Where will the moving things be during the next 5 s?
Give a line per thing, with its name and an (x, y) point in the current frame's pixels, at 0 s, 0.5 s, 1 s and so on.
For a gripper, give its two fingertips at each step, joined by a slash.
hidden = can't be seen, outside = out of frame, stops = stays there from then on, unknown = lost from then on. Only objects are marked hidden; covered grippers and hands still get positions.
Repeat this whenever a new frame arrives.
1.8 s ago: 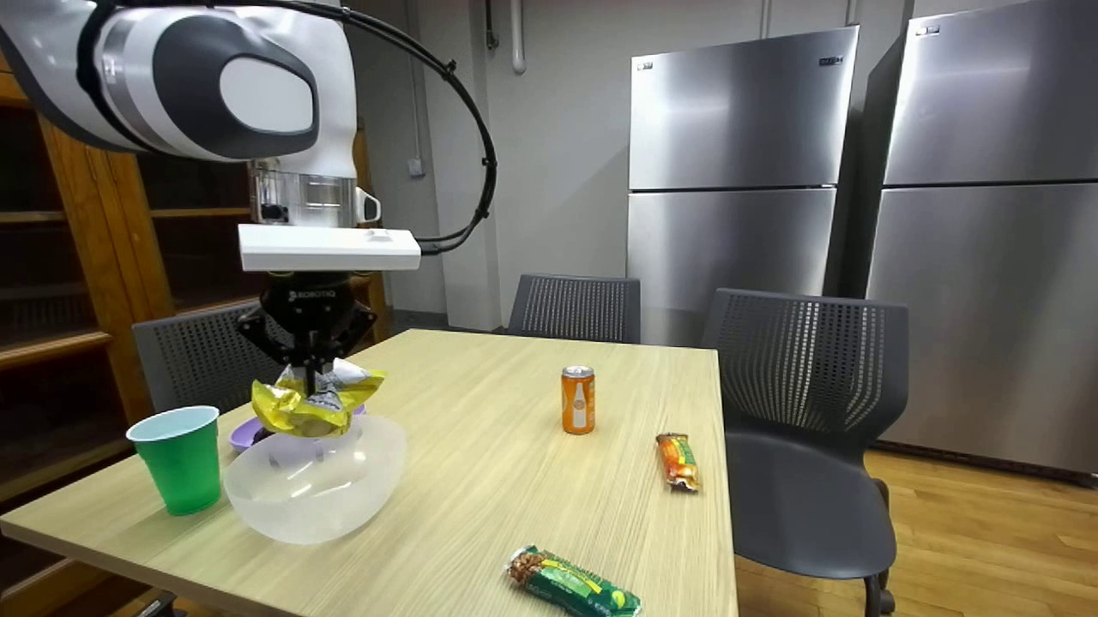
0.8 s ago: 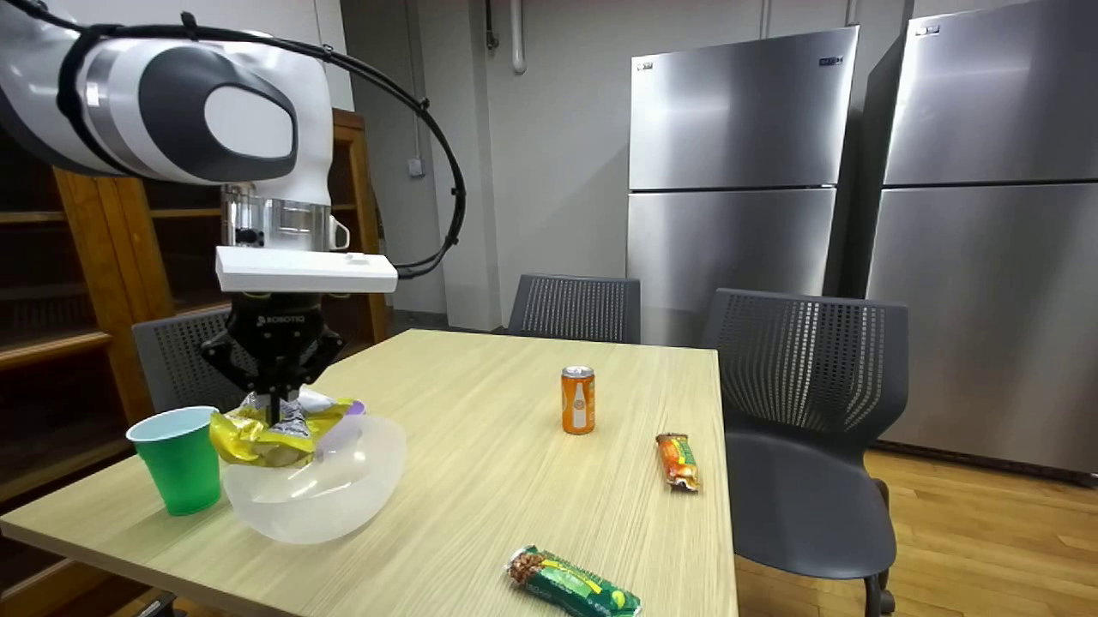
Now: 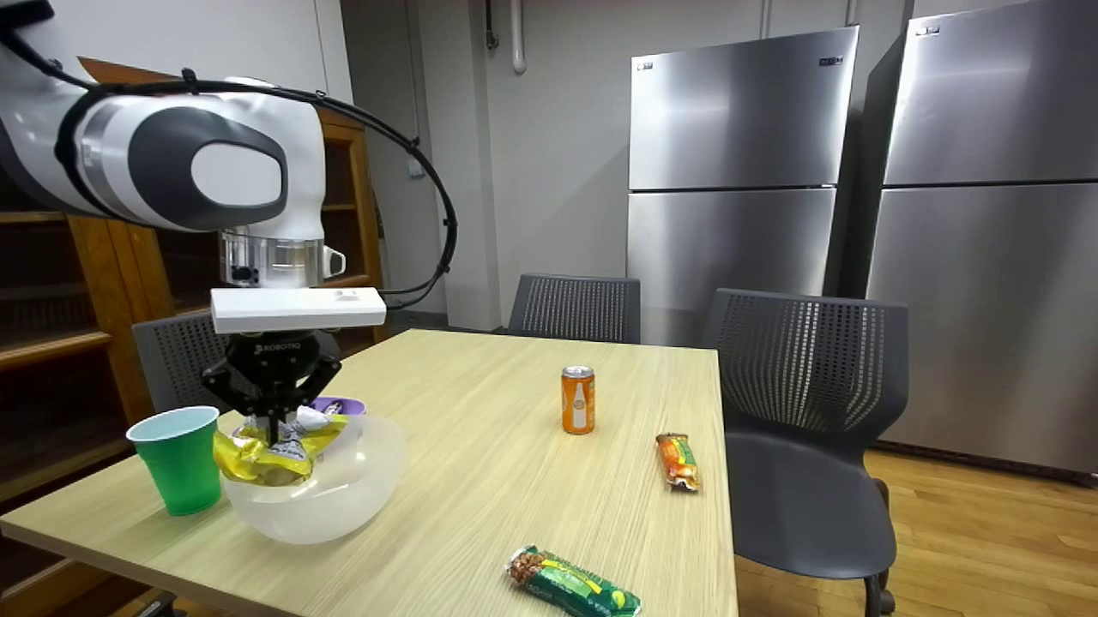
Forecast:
yellow snack bag: (278, 447) (302, 438) (315, 450) (323, 459) stops
gripper: (279, 441)/(277, 442) (303, 431)/(301, 432) (326, 427)/(302, 434) (376, 399)/(311, 416) (444, 363)/(374, 380) (508, 352)/(438, 365) (584, 355)/(514, 364) (650, 378)/(579, 382) (693, 395)/(624, 396) (707, 409)/(641, 409) (706, 409)/(640, 409)

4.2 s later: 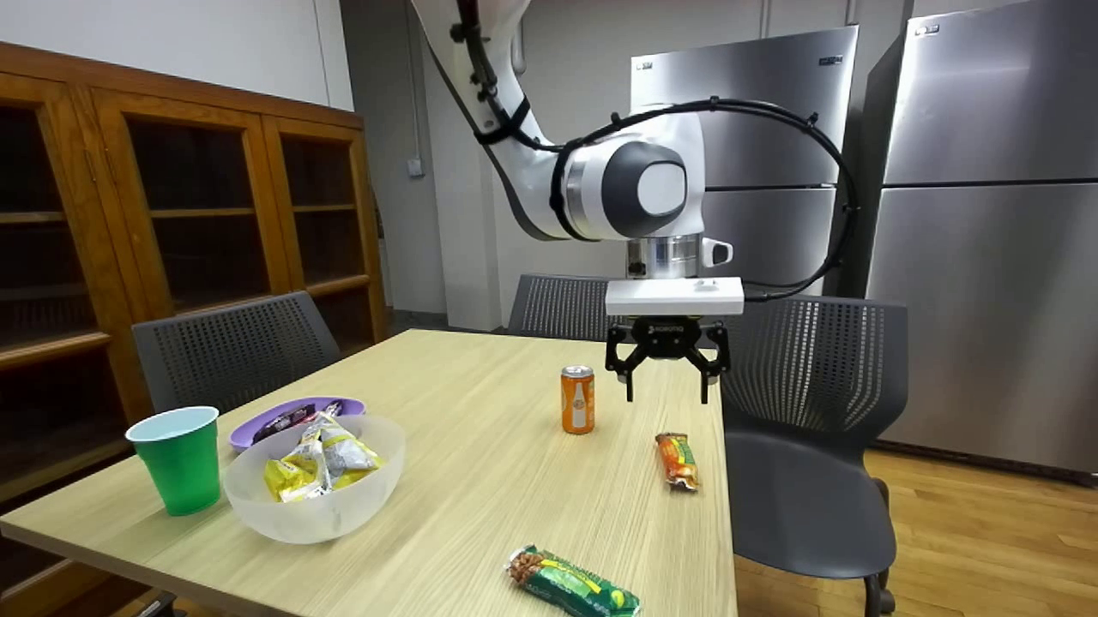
gripper: (703, 402)/(635, 402) (708, 408)/(642, 408) (697, 416)/(632, 415) (697, 439)/(634, 438) (710, 453)/(647, 452) (712, 461)/(661, 460) (702, 463)/(675, 463) (700, 448)/(692, 448) (697, 415)/(696, 415) (708, 416)/(674, 419) (717, 428)/(654, 435)

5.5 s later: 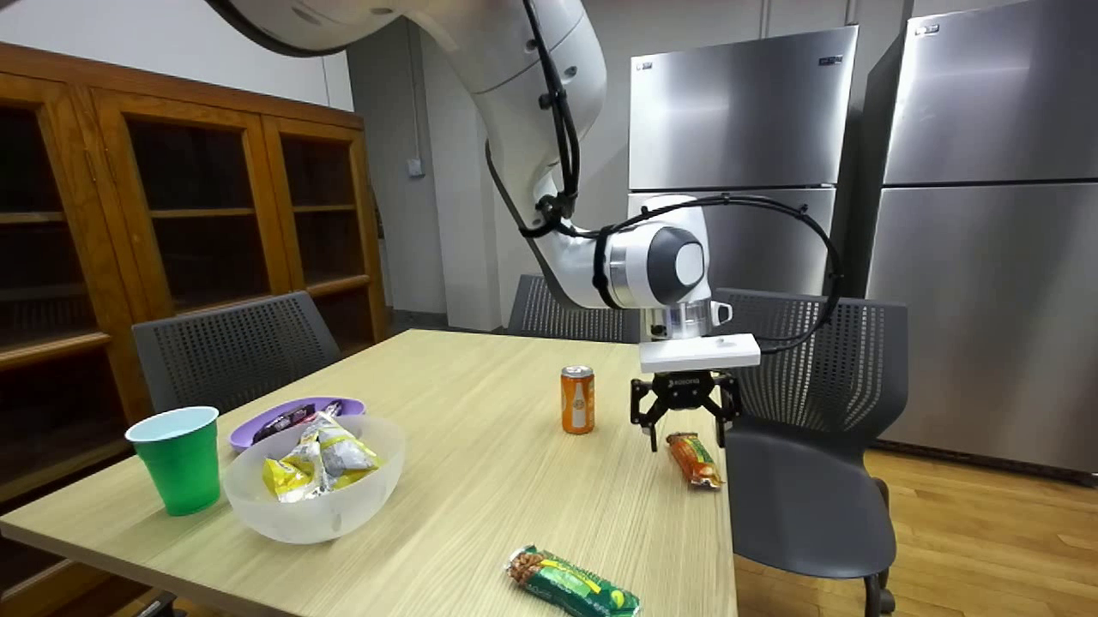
orange snack bar: (693, 461) (692, 461) (691, 461) (691, 460) (691, 455) (691, 451) (689, 419) (686, 384) (653, 363) (603, 351) (542, 342)
gripper: (720, 447)/(659, 453) (716, 457)/(656, 461) (709, 461)/(650, 464) (705, 464)/(653, 467) (695, 470)/(668, 472) (706, 464)/(678, 466) (708, 431)/(680, 434) (702, 394)/(673, 397) (670, 371)/(641, 375) (620, 359)/(591, 364) (555, 348)/(527, 354)

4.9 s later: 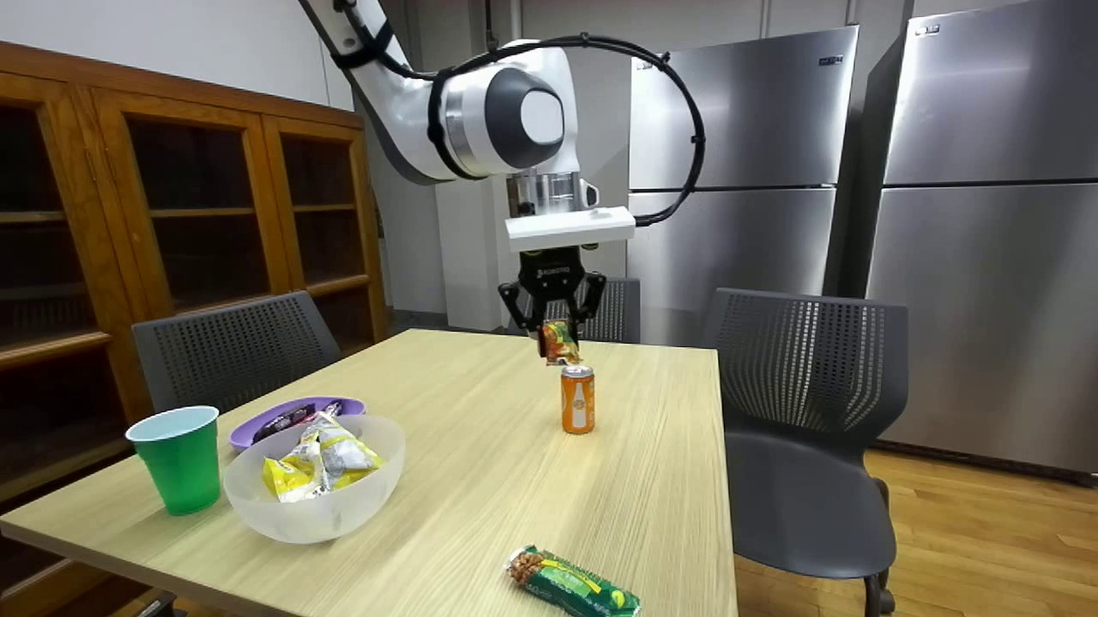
orange snack bar: (558, 343) (500, 338) (459, 342) (420, 342) (378, 340) (344, 346) (331, 363) (317, 386) (322, 399) (324, 410) (324, 413)
gripper: (572, 350)/(545, 356) (514, 345)/(487, 351) (471, 348)/(445, 355) (434, 349)/(409, 355) (391, 346)/(366, 352) (360, 351)/(334, 355) (349, 368)/(323, 370) (335, 393)/(310, 393) (335, 406)/(311, 406) (350, 398)/(302, 396) (357, 372)/(303, 370)

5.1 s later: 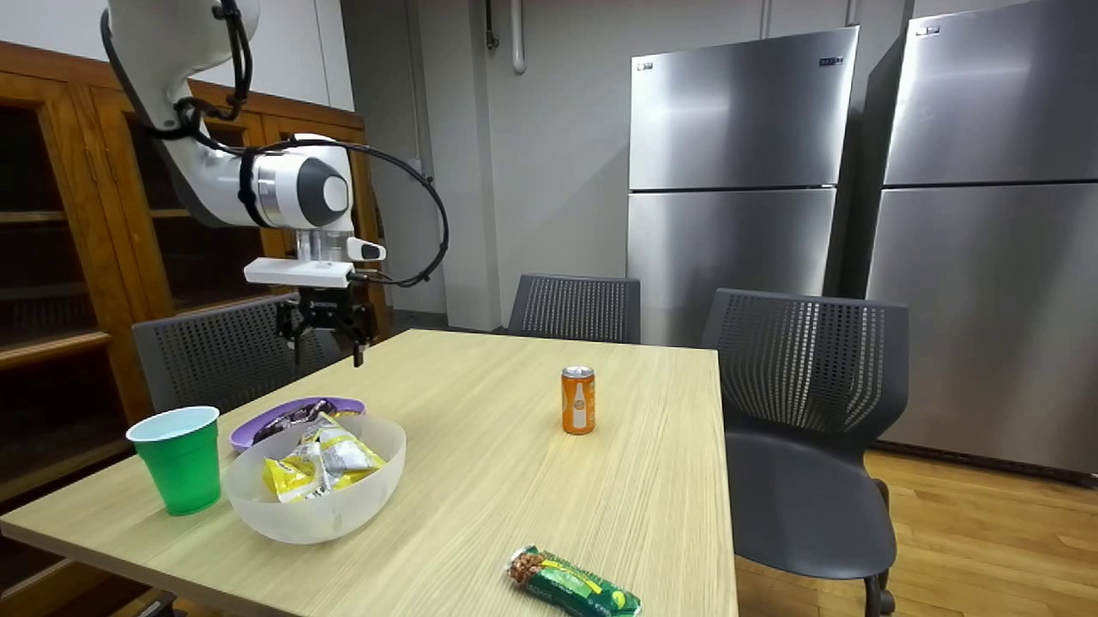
gripper: (359, 364)/(305, 363) (362, 353)/(306, 353) (366, 354)/(311, 354) (405, 347)/(349, 347) (448, 365)/(390, 362) (490, 397)/(429, 389) (514, 433)/(443, 428) (543, 469)/(461, 469) (574, 497)/(493, 509) (576, 498)/(495, 511) (574, 504)/(493, 518)

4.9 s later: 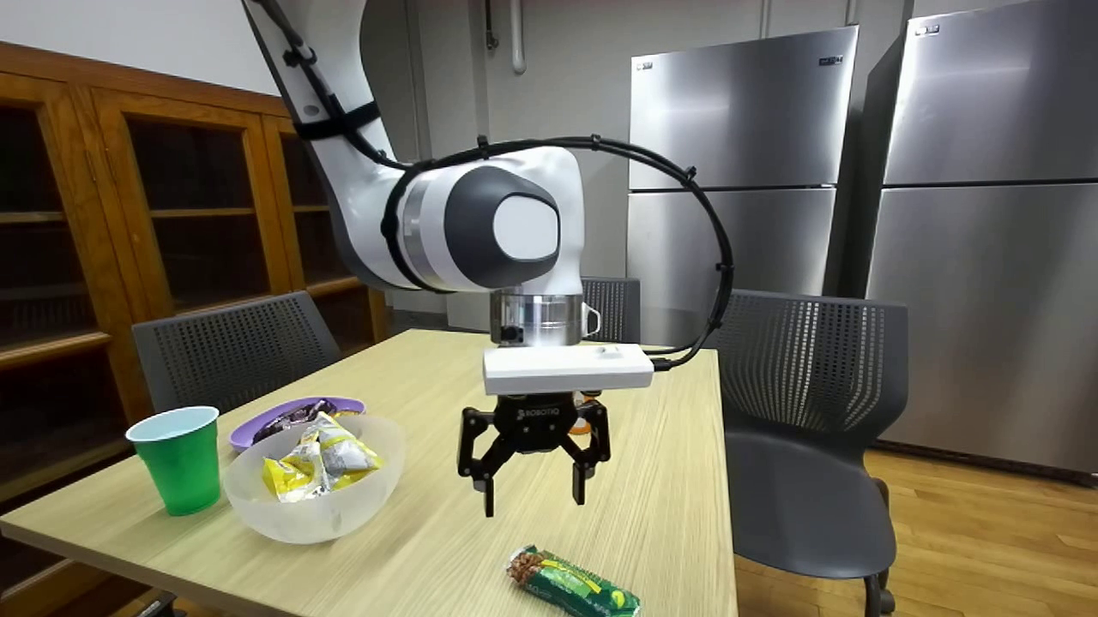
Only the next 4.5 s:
green snack bar: (571, 584) (571, 584) (571, 584) (571, 584) (571, 584) (576, 583) (554, 541) (499, 471) (455, 415) (421, 376)
gripper: (575, 501)/(494, 515) (579, 515)/(499, 535) (597, 534)/(526, 568) (593, 561)/(525, 599) (585, 578)/(538, 608) (583, 586)/(558, 601) (568, 542)/(543, 553) (505, 469)/(479, 475) (465, 414)/(440, 417) (431, 376)/(407, 379)

